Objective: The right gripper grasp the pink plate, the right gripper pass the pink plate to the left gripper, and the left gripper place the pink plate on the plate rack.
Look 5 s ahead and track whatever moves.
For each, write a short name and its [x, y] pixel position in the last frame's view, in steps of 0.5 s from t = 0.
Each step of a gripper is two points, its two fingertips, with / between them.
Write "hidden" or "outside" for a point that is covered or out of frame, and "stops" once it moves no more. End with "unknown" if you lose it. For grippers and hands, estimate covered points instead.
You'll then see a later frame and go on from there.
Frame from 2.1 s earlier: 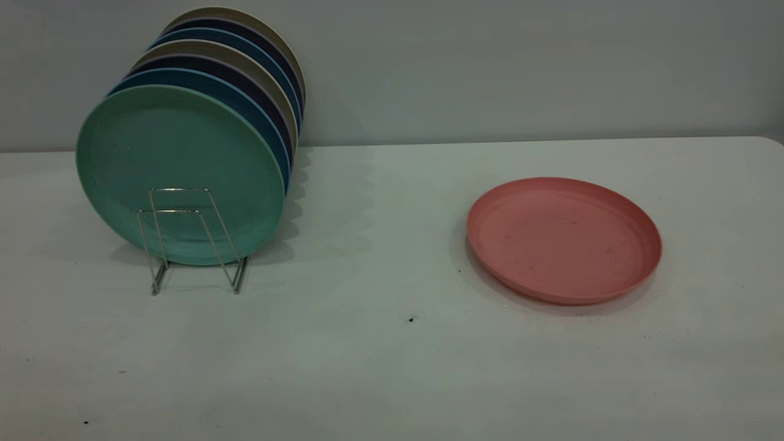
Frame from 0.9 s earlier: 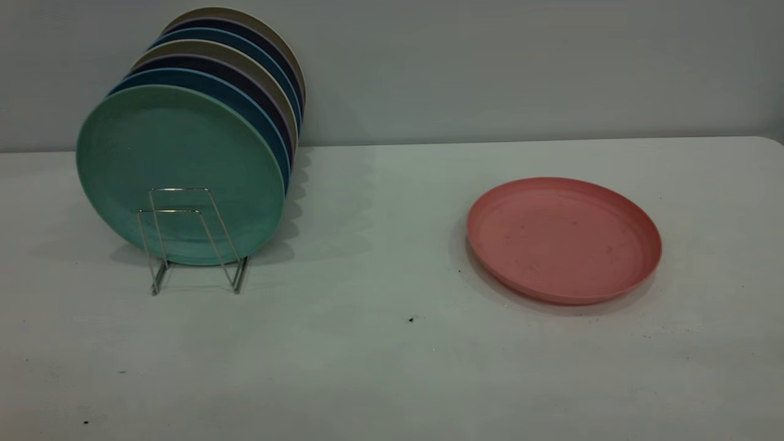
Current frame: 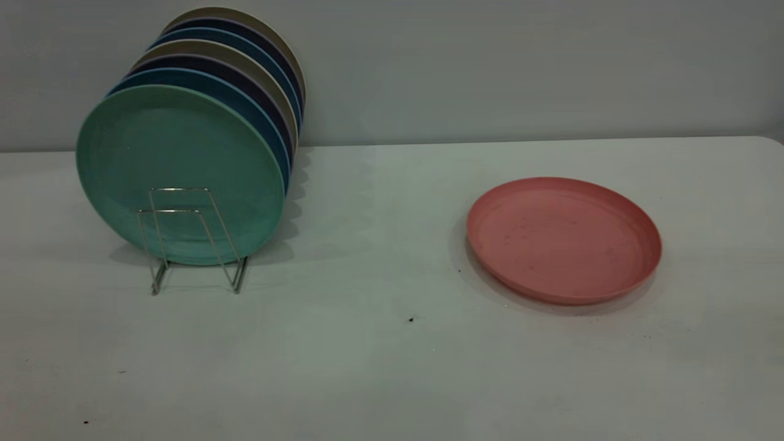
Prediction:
pink plate: [564, 240] [564, 240] [564, 240] [562, 240] [560, 239] [559, 239] [501, 219] [441, 198] [412, 187] [396, 179] [291, 139]
robot's left gripper: outside outside [146, 48]/[187, 32] [297, 100]/[336, 83] [318, 123]/[357, 108] [320, 121]/[360, 106] [318, 113]/[360, 96] [319, 131]/[361, 115] [335, 146]/[364, 133] [345, 138]/[353, 135] [332, 143]/[340, 142]
robot's right gripper: outside outside [697, 166]/[751, 174] [652, 220]/[690, 237] [630, 254]/[665, 271] [620, 257]/[639, 269] [597, 252]/[598, 252] [518, 220]/[519, 221] [485, 195]/[486, 196] [475, 178]/[481, 186] [502, 44]/[515, 81]

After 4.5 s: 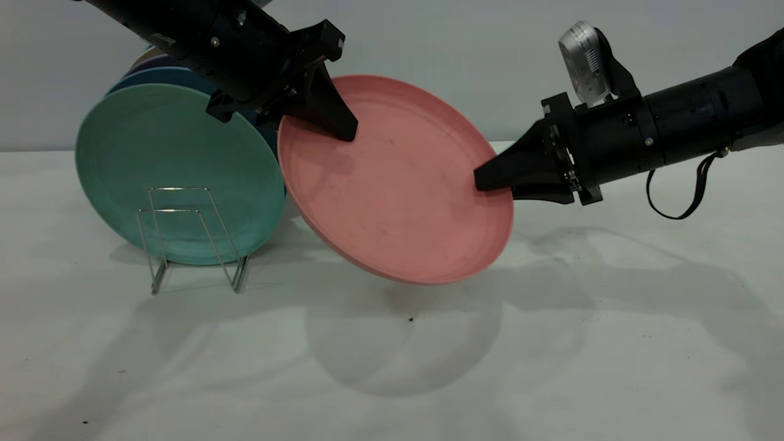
pink plate: [396, 179] [286, 138] [182, 98] [113, 74] [118, 90] [123, 106] [137, 141] [147, 158] [161, 185] [167, 196] [167, 196]
robot's left gripper: [345, 138]/[353, 135] [329, 142]/[336, 140] outside outside [143, 7]/[140, 17] [152, 34]/[149, 43] [165, 74]/[162, 82] [168, 70]/[162, 95] [158, 32]/[151, 64] outside outside
robot's right gripper: [474, 176]/[480, 185] [506, 35]/[518, 73] outside outside outside outside outside outside outside outside outside

